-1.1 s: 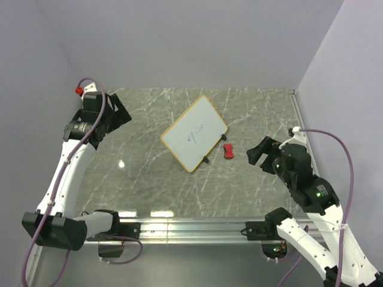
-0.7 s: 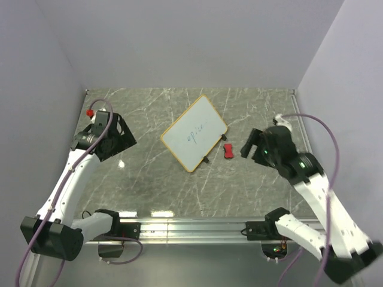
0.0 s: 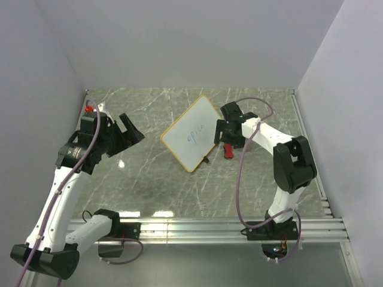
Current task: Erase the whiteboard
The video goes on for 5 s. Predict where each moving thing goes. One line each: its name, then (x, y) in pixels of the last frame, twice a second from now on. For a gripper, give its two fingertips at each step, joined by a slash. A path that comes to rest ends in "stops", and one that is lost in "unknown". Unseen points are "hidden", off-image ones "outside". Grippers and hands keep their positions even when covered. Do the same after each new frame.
red eraser: (228, 151) (228, 151) (227, 149) (224, 145) (207, 126) (206, 122) (205, 123) (195, 124) (181, 143) (204, 126) (197, 130)
robot's left gripper: (125, 146)/(143, 135) (125, 142)/(143, 132) (137, 124)/(151, 117) (157, 114)/(168, 110) (176, 116)/(183, 114) (182, 119)/(186, 118) (187, 122)/(188, 122) (185, 122)/(186, 122) stops
robot's right gripper: (218, 144)/(234, 147) (222, 149)/(235, 152) (225, 150)/(229, 151) (227, 144)/(232, 145) (205, 123)/(209, 125) (203, 118)/(206, 120) (209, 122)/(211, 125) (192, 124)/(195, 127) (178, 145)/(181, 146) (203, 124)/(206, 126) (205, 119)/(208, 121)

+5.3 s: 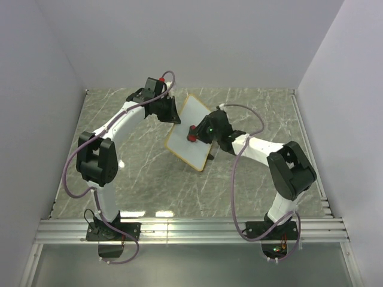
red eraser: (192, 133) (180, 140) (194, 139) (197, 138) (198, 141) (204, 152) (227, 152) (234, 161) (233, 166) stops
robot's left gripper: (180, 122)/(181, 122) (178, 122)/(179, 122) (179, 122)/(180, 122) (179, 122)/(180, 122) (178, 122)/(179, 122) (179, 121)/(180, 121) (182, 122)/(183, 122) (178, 123)/(183, 123) (163, 109)/(179, 108) (135, 127)/(153, 124) (130, 130)/(148, 126)
robot's right gripper: (190, 134)/(193, 136) (175, 142)/(178, 144) (196, 140)/(199, 142) (195, 140)/(198, 142) (195, 141)/(198, 144) (203, 150)/(207, 153) (227, 143)/(232, 145) (233, 156)/(252, 164) (234, 136)/(253, 143) (249, 132)/(267, 139) (248, 138)/(265, 144)

